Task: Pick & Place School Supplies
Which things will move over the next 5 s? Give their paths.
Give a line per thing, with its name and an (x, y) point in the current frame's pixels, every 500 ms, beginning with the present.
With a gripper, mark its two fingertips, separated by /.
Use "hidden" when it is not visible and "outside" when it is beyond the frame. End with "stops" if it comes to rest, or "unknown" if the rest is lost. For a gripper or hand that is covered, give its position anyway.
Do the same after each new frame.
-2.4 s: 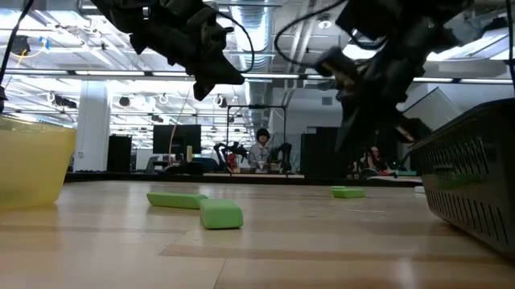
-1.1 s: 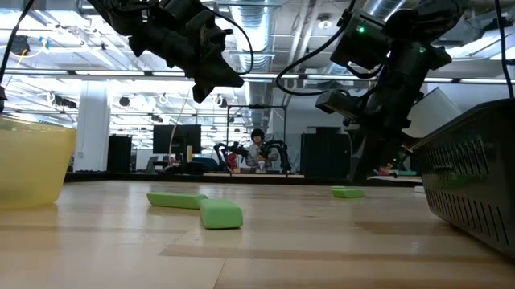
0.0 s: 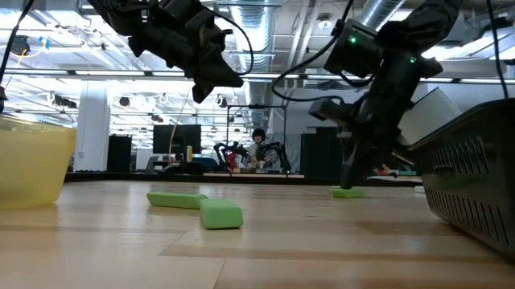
robot's left gripper: (242, 85)/(242, 85) (236, 95)/(236, 95) stops
robot's right gripper: (345, 193)/(345, 193) (342, 188)/(342, 188) (340, 184)/(340, 184) (341, 184)/(341, 184) (326, 197)/(326, 197) (323, 190)/(323, 190) (361, 167)/(361, 167) (351, 187)/(351, 187) stops

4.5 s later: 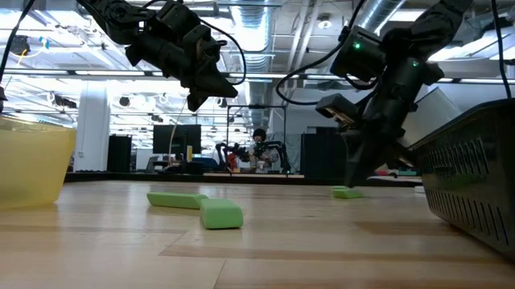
robot's right gripper: (347, 186)/(347, 186) (348, 186)/(348, 186) (354, 189)/(354, 189) (358, 198)/(358, 198) (372, 208)/(372, 208) (395, 213)/(395, 213) (393, 133)/(393, 133) (361, 48)/(366, 68) (370, 81)/(363, 94) (348, 120)/(333, 129) (360, 144)/(343, 153)

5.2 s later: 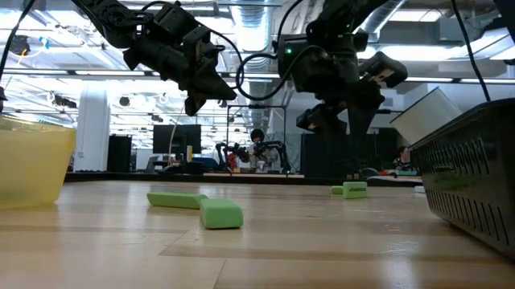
green eraser: (355, 190) (355, 190) (355, 190) (355, 190) (355, 190) (355, 190) (353, 190) (373, 159) hidden hidden hidden
robot's right gripper: (356, 145)/(339, 154) (384, 177)/(366, 185) (388, 163)/(373, 173) (361, 150)/(347, 159) (357, 163)/(343, 171) (355, 178)/(342, 185) (362, 195)/(351, 200) (374, 174)/(373, 175) (396, 57)/(395, 60) outside outside

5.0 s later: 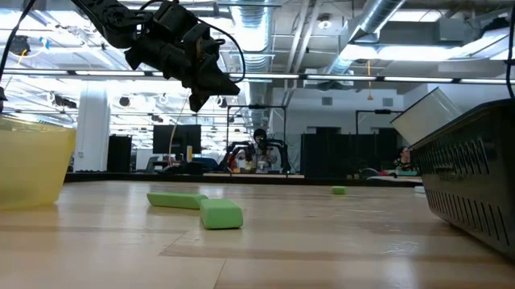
robot's left gripper: (239, 92)/(239, 92) (239, 92)/(239, 92) (239, 92)/(239, 92) (239, 93)/(239, 92) (239, 92)/(239, 92) (239, 91)/(239, 91) (262, 102)/(262, 101) (331, 108)/(331, 108) (338, 152)/(338, 152) (330, 166)/(330, 166) (328, 190)/(328, 190)
robot's right gripper: outside outside outside outside outside outside (386, 52)/(395, 71) (356, 38)/(359, 45) (353, 24)/(354, 26) (353, 19)/(353, 19) (353, 18)/(353, 18)

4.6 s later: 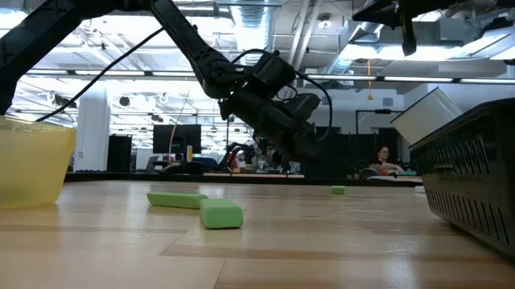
robot's left gripper: (331, 166)/(331, 166) (329, 190)/(329, 190) (333, 175)/(333, 175) (332, 176)/(332, 176) (335, 177)/(335, 177) (333, 192)/(333, 192) (326, 205)/(326, 205) (322, 209)/(322, 209) (318, 212)/(318, 212) (314, 213)/(314, 213) (307, 163)/(308, 163)
robot's right gripper: (353, 19)/(353, 19) (353, 17)/(353, 17) (353, 16)/(353, 16) (353, 16)/(353, 16) (353, 15)/(353, 15) (353, 15)/(353, 15) (352, 13)/(352, 13) (351, 12)/(351, 12) (350, 10)/(350, 10) (350, 9)/(350, 9) outside

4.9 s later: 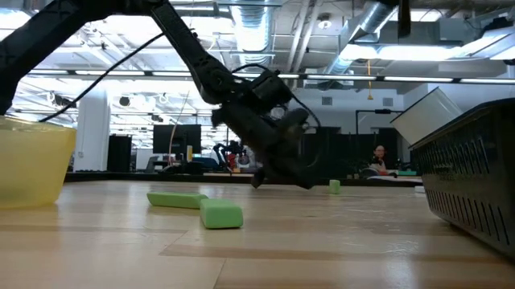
robot's left gripper: (308, 189)/(308, 189) (273, 3)/(273, 3) outside outside outside outside stops
robot's right gripper: outside (334, 16)/(335, 19) (294, 64)/(306, 77) (289, 102)/(312, 118) (322, 119)/(346, 126) (319, 157)/(345, 162) (315, 170)/(340, 174) (328, 183)/(354, 186) (321, 182)/(339, 185) (329, 192)/(346, 194) (337, 194)/(339, 194)

